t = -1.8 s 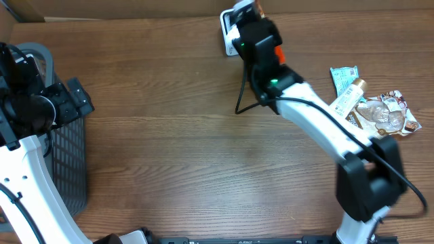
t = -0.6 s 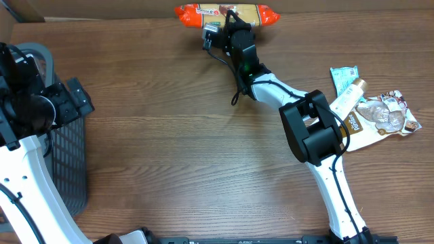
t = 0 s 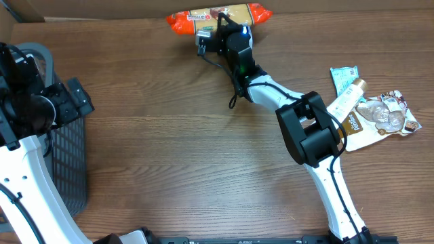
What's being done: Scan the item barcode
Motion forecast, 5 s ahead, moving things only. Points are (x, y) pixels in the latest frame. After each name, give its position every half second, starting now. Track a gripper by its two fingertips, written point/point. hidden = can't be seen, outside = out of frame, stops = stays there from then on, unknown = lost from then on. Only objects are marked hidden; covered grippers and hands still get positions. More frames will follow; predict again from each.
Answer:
orange spaghetti packet: (219, 18) (215, 16) (210, 16) (202, 17) (279, 6) (351, 5) (384, 12) (352, 12) (350, 25) (398, 73) (391, 96)
brown and white snack pouch: (378, 121) (378, 121) (378, 121) (378, 121) (378, 121) (378, 121) (378, 121) (378, 121) (378, 121) (378, 121) (384, 130)
robot's right gripper: (222, 18)/(222, 16) (215, 21)/(215, 19) (215, 13)/(215, 11) (204, 12)/(204, 11) outside outside outside outside (330, 21)/(334, 20) outside (393, 92)/(397, 108)

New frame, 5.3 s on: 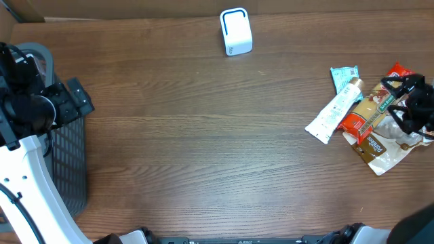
robot's left gripper: (44, 122)/(85, 99) (44, 122)/(85, 99) (44, 122)/(85, 99) (44, 122)/(85, 99) (44, 122)/(85, 99) (44, 122)/(85, 99) (44, 122)/(85, 99) (52, 126)/(93, 104) (84, 145)/(125, 132) (110, 135)/(147, 131) (120, 145)/(156, 142)
robot's right gripper: (379, 83)/(387, 108) (347, 115)/(375, 121) (349, 139)/(387, 144) (335, 126)/(378, 118) (308, 144)/(343, 135) stops

